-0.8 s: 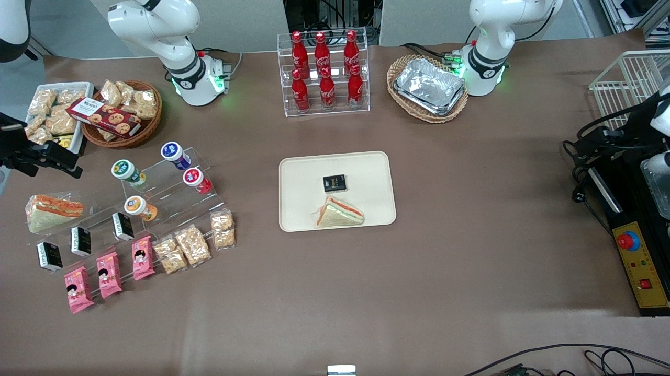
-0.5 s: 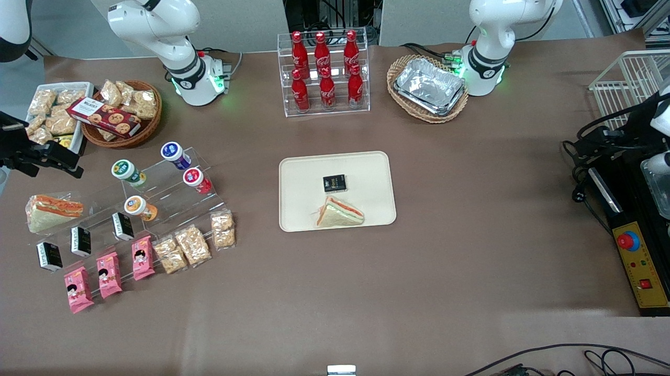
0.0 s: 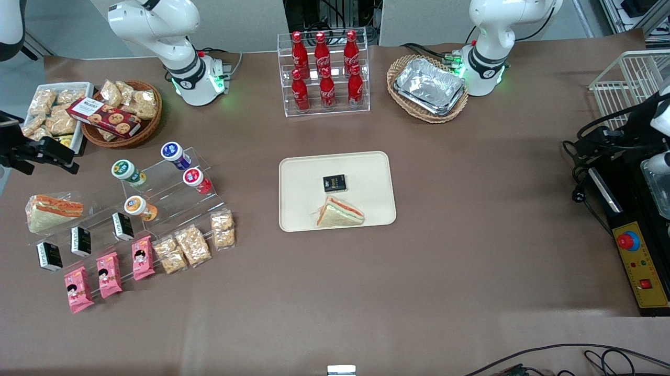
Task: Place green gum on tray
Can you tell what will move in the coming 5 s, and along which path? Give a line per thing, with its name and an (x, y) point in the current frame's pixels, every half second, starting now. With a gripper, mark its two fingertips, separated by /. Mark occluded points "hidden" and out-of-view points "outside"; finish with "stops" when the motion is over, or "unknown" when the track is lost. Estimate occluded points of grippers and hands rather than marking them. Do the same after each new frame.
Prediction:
gripper: (37, 171)/(77, 170) (32, 151)/(69, 149) (50, 141)/(84, 138) (63, 147)/(97, 144) (74, 157)/(107, 154) (86, 164)/(118, 160) (100, 170)/(130, 167) (107, 171)/(136, 168) (111, 174)/(137, 172) stops

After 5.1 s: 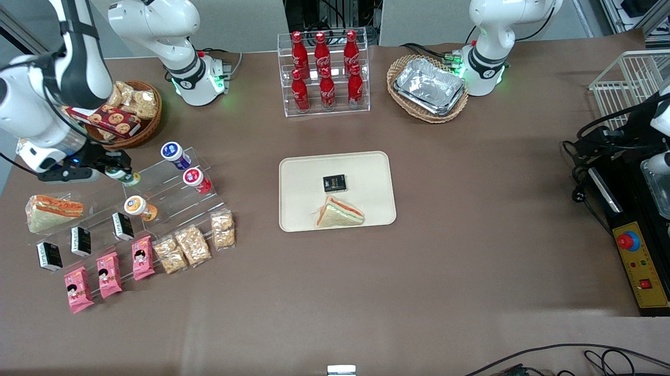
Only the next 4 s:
green gum bottle: (124, 172) (166, 168) (208, 164) (259, 165) hidden hidden (294, 179) stops
gripper: (111, 173)/(130, 172) (85, 153)/(107, 151) (169, 145)/(191, 146) (247, 162)/(266, 164) (284, 173)/(301, 175) (289, 176)/(305, 178) (283, 176)/(309, 180) (250, 179)/(281, 185) (151, 206)/(187, 206)

